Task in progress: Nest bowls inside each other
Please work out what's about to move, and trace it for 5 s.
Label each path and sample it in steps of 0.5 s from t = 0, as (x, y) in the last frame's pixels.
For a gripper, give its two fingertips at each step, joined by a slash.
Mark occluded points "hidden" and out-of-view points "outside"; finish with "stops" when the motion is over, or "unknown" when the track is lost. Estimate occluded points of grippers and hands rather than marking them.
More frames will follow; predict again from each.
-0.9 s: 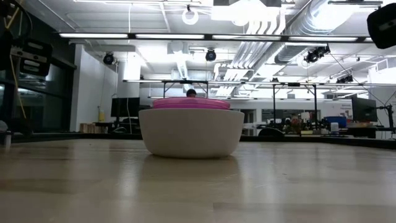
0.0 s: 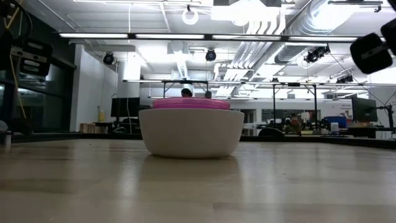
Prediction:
robot's right gripper: outside outside outside/(389, 18) outside/(389, 16) outside outside stops

